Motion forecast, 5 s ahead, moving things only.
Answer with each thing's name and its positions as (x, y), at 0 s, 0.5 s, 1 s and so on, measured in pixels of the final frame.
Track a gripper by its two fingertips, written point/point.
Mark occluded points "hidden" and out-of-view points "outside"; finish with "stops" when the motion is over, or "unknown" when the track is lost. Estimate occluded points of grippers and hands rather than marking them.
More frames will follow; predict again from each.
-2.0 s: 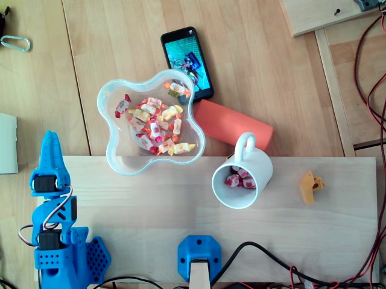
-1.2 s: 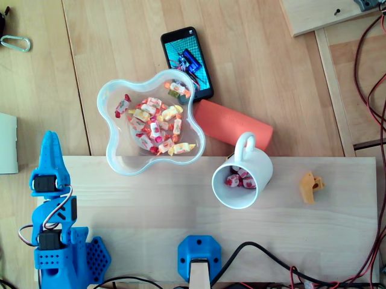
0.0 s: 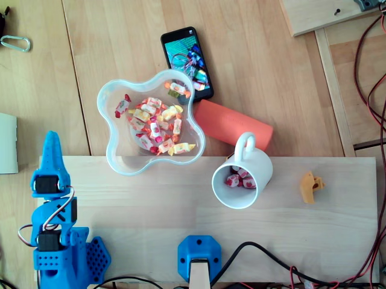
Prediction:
gripper: (53, 131)/(51, 130) (95, 130)/(100, 126) (127, 148)/(135, 145) (135, 138)/(149, 135) (140, 134)/(156, 130) (146, 127)/(161, 123) (146, 128)/(161, 125) (146, 133)/(160, 129) (145, 132)/(160, 128) (145, 135)/(154, 132) (145, 135)/(151, 134)

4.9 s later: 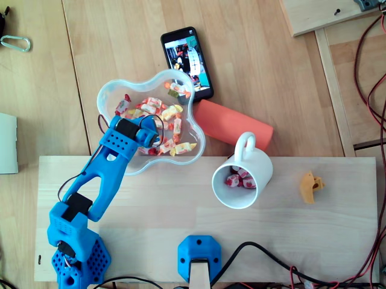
pink and white wrapped candy: (153, 129) (153, 129) hidden (157, 107) (168, 125) (184, 156) (200, 181) (214, 196) (221, 186) (227, 177) (229, 178)
gripper: (145, 135)/(151, 134) (145, 135)/(150, 134) (148, 133)/(152, 132) (159, 120)/(164, 119) (147, 115)/(152, 114) (177, 156)/(182, 155) (208, 204)/(213, 205) (221, 206)/(225, 207) (231, 203)/(235, 204) (230, 189)/(234, 190) (239, 181)/(243, 181)

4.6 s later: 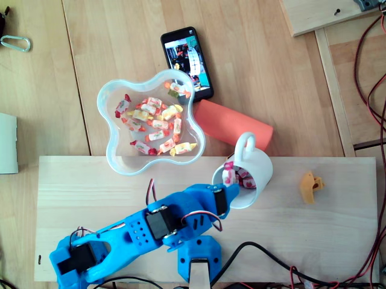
pink and white wrapped candy: (229, 175) (229, 179) (229, 183) (230, 188) (230, 188) (230, 188) (230, 188) (237, 188) stops
gripper: (233, 184)/(237, 185) (239, 181)/(243, 181) (240, 189)/(244, 189) (231, 199)/(235, 199) (232, 198)/(236, 199) (232, 198)/(236, 199) (232, 199)/(236, 199) (232, 198)/(240, 200) (232, 198)/(241, 199) (237, 176)/(244, 177) (197, 115)/(203, 112)

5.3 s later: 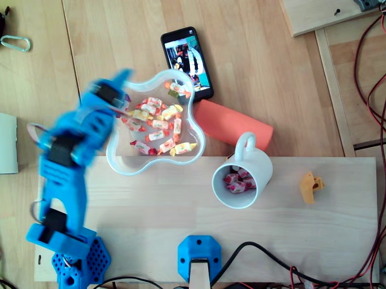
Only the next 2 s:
gripper: (124, 75)/(127, 69) (42, 76)/(42, 67) (15, 158)/(13, 155) (48, 122)/(47, 119) (58, 131)/(57, 130)

